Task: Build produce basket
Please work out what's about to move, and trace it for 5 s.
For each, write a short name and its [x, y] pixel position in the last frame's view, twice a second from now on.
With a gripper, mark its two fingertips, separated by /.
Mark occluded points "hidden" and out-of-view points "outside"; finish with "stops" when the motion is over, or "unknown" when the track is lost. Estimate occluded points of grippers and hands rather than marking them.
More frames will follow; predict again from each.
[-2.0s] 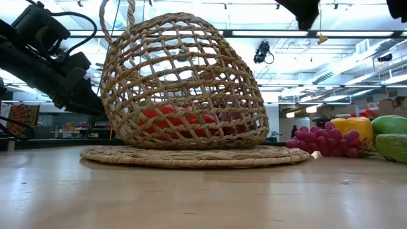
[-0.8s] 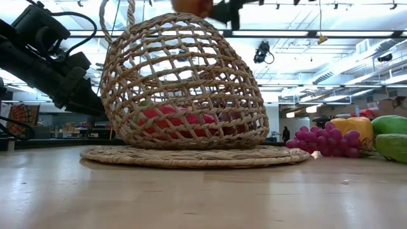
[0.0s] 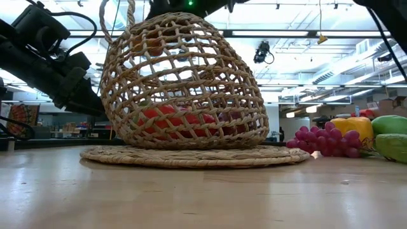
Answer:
red-orange mango: [148, 43] [159, 66] [178, 84] [193, 91] [202, 94] [211, 108] [213, 112] stops
woven wicker basket: [184, 84] [184, 84] [186, 83] [189, 81] [190, 78] [190, 77] [188, 78] [187, 79] [186, 81] stops
robot's right gripper: [137, 31]/[151, 40] [152, 62]/[162, 66] [172, 80]/[176, 82] [198, 76]/[190, 90] [200, 82]/[193, 93] [193, 66]/[189, 79] [178, 39]/[185, 42] [201, 13]/[209, 22] [258, 52]/[264, 51] [311, 95]/[317, 87] [330, 120]/[337, 110]

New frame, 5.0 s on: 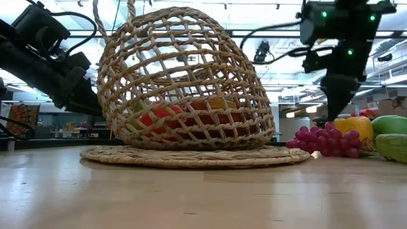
yellow bell pepper: [352, 134] [352, 134] [353, 135] [352, 133] [319, 95] [292, 35] [283, 23] [277, 23] [275, 20] [262, 9] [245, 0]
robot's right gripper: [330, 120]/[337, 110] [333, 128]/[339, 121] [350, 133]/[349, 126] [347, 133]/[348, 127] [315, 91]/[317, 93] [291, 25]/[286, 44] outside/[282, 17] [298, 17]/[268, 10] [292, 21]/[265, 10] outside/[271, 19] outside

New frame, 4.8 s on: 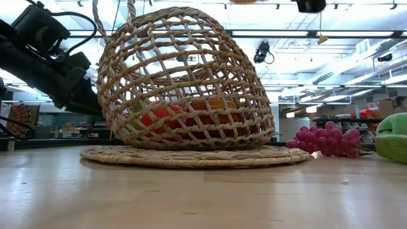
yellow bell pepper: [245, 0] hidden hidden hidden hidden hidden hidden hidden [209, 4] [173, 27] [175, 70]
robot's right gripper: outside outside outside outside outside outside outside outside outside/[212, 4] [162, 10]/[170, 29] [144, 65]/[153, 75]

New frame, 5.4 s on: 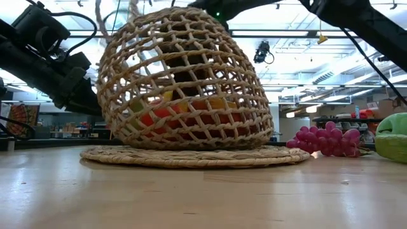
yellow bell pepper: [176, 104] [177, 108] [177, 112] stops
smooth green fruit: [397, 132] [397, 132] [397, 132] [397, 132] [397, 132] [397, 132] [397, 132] [394, 133] [388, 133] [382, 134] [356, 109]
robot's right gripper: [173, 101]/[179, 107] [179, 103]/[183, 109] [185, 67]/[188, 75] outside/[196, 2] outside [358, 56]/[326, 61] [398, 91]/[379, 83] outside/[390, 99] outside/[405, 116] outside/[381, 129] [401, 137]/[373, 128]

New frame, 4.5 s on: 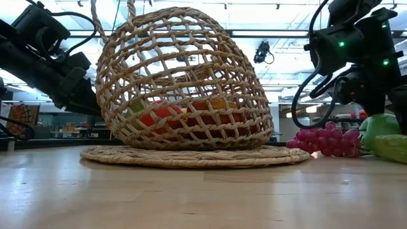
smooth green fruit: [382, 134] [356, 109] [330, 85] [303, 58] [276, 26] [253, 0] [246, 0] [239, 0] [234, 0] hidden hidden
robot's right gripper: outside/[381, 129] [401, 137]/[373, 128] [367, 105]/[350, 98] [315, 53]/[305, 61] outside/[269, 20] [269, 5]/outside [265, 4]/outside outside/[252, 5] outside outside outside

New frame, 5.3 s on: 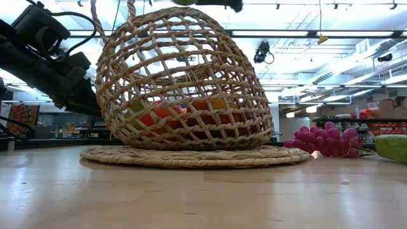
smooth green fruit: [184, 0] [166, 45] [151, 84] [149, 99] [148, 108] stops
robot's right gripper: outside/[195, 1] [157, 22]/[170, 37] [151, 89]/[163, 97] [157, 100]/[167, 105] [173, 44]/[184, 51] [229, 1]/[234, 9] [317, 21]/[311, 37] [303, 56]/[305, 61] [307, 76]/[304, 73] [307, 84]/[301, 83] [304, 85]/[299, 83]

